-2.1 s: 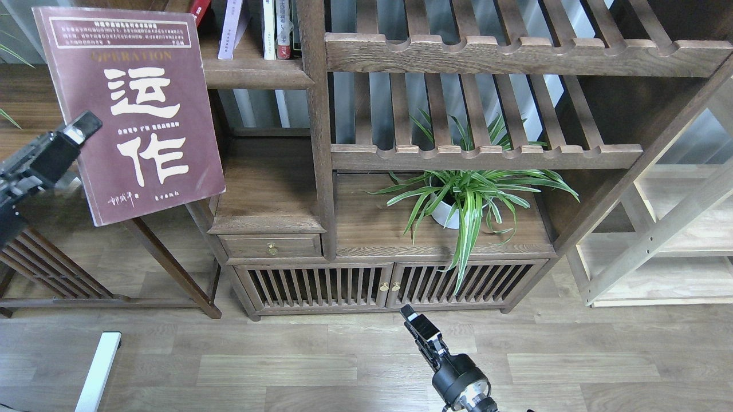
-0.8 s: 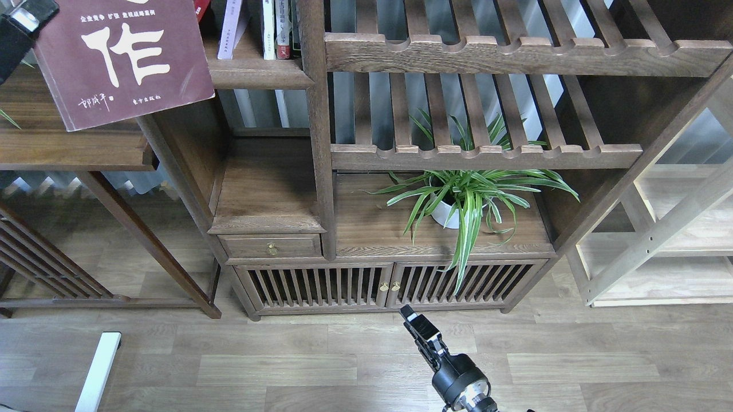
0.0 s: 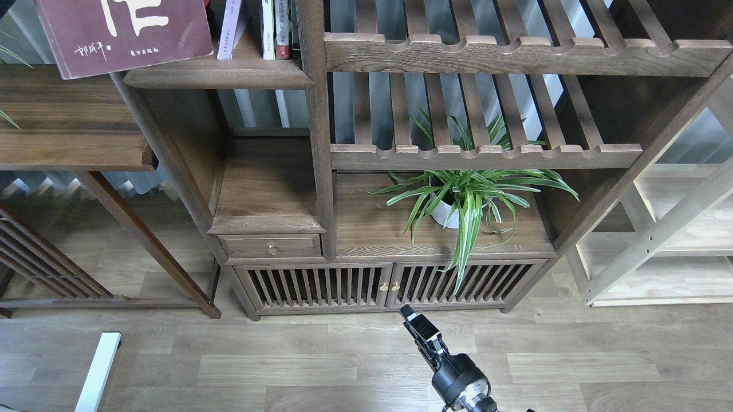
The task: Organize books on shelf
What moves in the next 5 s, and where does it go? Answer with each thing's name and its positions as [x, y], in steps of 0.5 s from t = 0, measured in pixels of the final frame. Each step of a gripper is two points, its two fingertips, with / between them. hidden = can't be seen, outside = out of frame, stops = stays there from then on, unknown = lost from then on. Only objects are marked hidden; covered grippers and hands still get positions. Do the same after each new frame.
large maroon book with white Chinese characters: [124, 16] [129, 15] [132, 14] [133, 13] [138, 12] [155, 10] [148, 8] [143, 9] [145, 7] [158, 7] [164, 7]
red book: [197, 16] hidden hidden hidden [200, 16] hidden [199, 17] [199, 17] [203, 17] [216, 17] [218, 17]

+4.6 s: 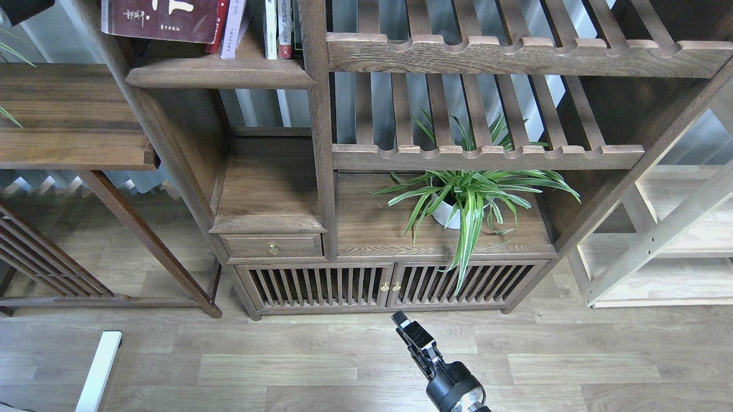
large maroon book with white Chinese characters: [160, 7] [165, 7] [171, 9] [176, 11] [177, 14] [181, 24] stops
robot's left gripper: outside outside outside outside outside outside outside outside/[193, 5] outside/[202, 36] [193, 53]/[215, 96] [229, 133]/[251, 172]
robot's right gripper: [412, 317]/[393, 330] [412, 315]/[393, 329] [412, 316]/[393, 330] [413, 317]/[393, 330] [412, 318]/[393, 331] [414, 318]/[392, 334] [418, 316]/[394, 331] [415, 301]/[392, 317] [407, 279]/[383, 295] [406, 254]/[381, 270] [415, 227]/[390, 242]

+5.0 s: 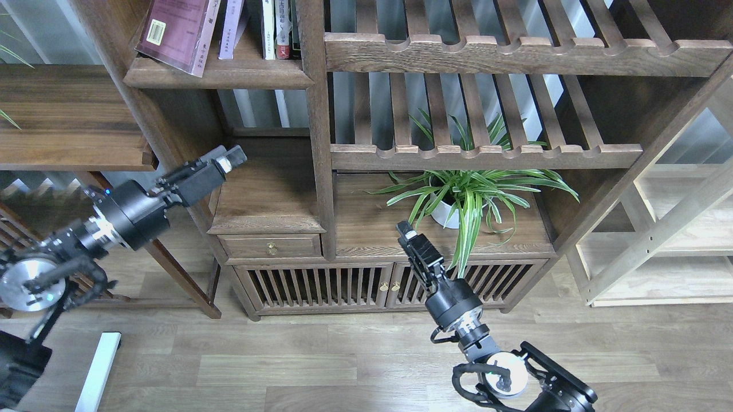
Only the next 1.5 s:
robot's left gripper: [230, 135]/[252, 174] [243, 183]/[267, 219] [252, 188]/[279, 227] [259, 188]/[286, 227]
robot's right gripper: [416, 226]/[391, 241] [439, 211]/[403, 228] [443, 213]/[400, 234] [452, 191]/[407, 210]

